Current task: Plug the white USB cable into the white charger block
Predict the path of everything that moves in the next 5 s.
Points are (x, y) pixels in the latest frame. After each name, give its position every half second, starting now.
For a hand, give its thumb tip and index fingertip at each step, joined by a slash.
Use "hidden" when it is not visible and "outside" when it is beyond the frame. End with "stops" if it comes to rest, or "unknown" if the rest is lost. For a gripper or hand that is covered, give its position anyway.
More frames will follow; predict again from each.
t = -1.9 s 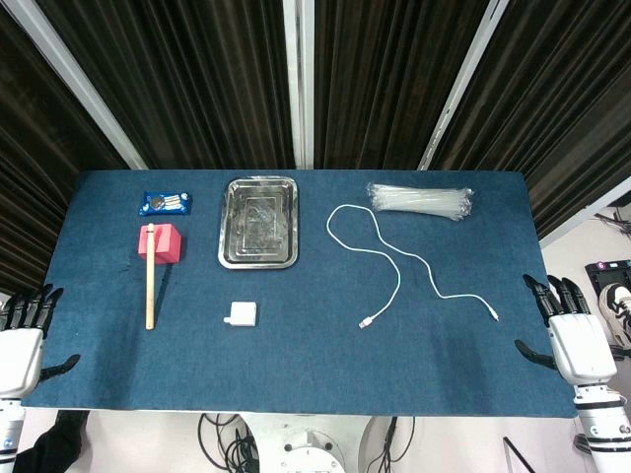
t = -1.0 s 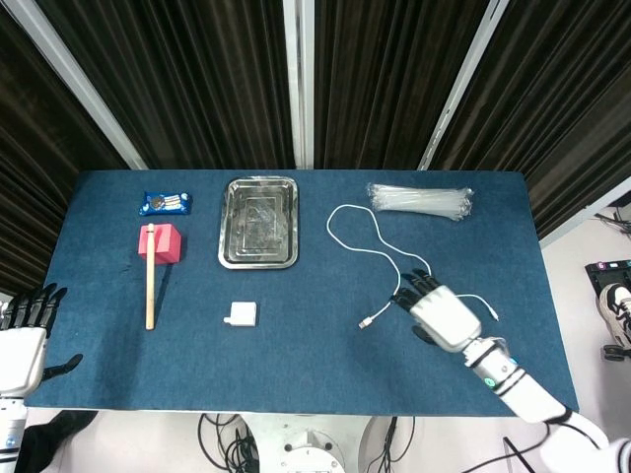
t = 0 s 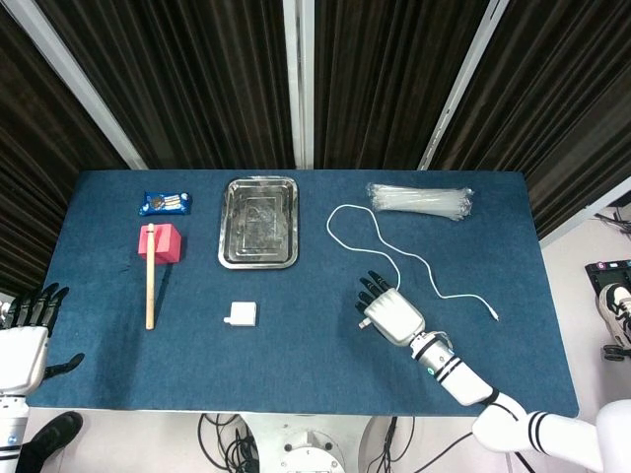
white USB cable: (399, 256) (399, 256) (399, 256) (400, 255) (402, 254) (408, 252) stops
left robot hand: (84, 354)/(69, 287) (85, 354)/(70, 287) (86, 355)/(71, 288) (92, 352)/(80, 285) (125, 339)/(129, 272) (188, 328)/(207, 276) (222, 334)/(247, 291) (233, 339)/(257, 299) (235, 337)/(258, 298) (236, 335)/(256, 297) (240, 328)/(255, 292)
right robot hand: (370, 323)/(356, 305) (368, 324)/(355, 308) (368, 324)/(355, 309) (376, 320)/(364, 305) (383, 312)/(372, 299) (405, 297)/(396, 282) (418, 291)/(410, 277) (425, 292)/(417, 278) (428, 293)/(420, 280) (427, 294)/(419, 281) (419, 295)/(410, 281)

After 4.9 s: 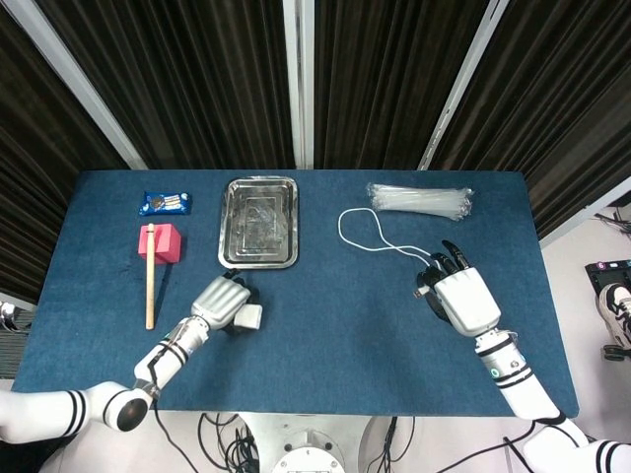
white USB cable: (414, 253) (405, 254) (397, 253) (392, 252) stops
white charger block: (247, 315) (247, 305) (250, 296) (254, 292) (262, 290) (269, 288) (272, 288) (274, 288) stops
left robot hand: (240, 330)/(256, 295) (243, 321)/(251, 283) (250, 313)/(252, 274) (255, 308)/(257, 269) (261, 307)/(266, 267) (267, 306)/(274, 266) (270, 306)/(277, 265) (273, 305)/(281, 265) stops
right robot hand: (427, 295)/(418, 281) (387, 296)/(378, 282) (343, 294)/(333, 278) (315, 289)/(306, 272) (305, 286)/(298, 269) (299, 286)/(293, 267) (296, 286)/(290, 267) (295, 285)/(289, 268) (296, 285)/(290, 269) (299, 287)/(291, 269) (306, 296)/(292, 268)

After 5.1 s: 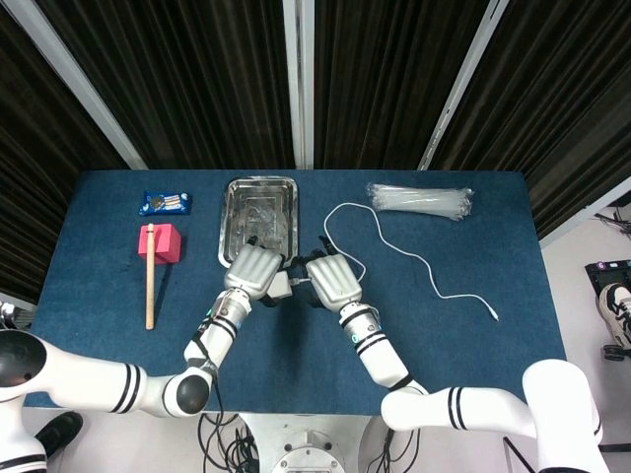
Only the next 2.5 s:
white charger block: (277, 286) (279, 287) (278, 288) (277, 288) (268, 292) (254, 299)
left robot hand: (275, 303)/(284, 264) (277, 304)/(286, 265) (277, 305)/(286, 266) (276, 305)/(284, 266) (264, 309)/(274, 271) (247, 315)/(260, 279)
right robot hand: (310, 300)/(293, 265) (307, 293)/(299, 267) (305, 292)/(297, 270) (311, 300)/(296, 261) (336, 303)/(320, 251) (368, 301)/(357, 244)

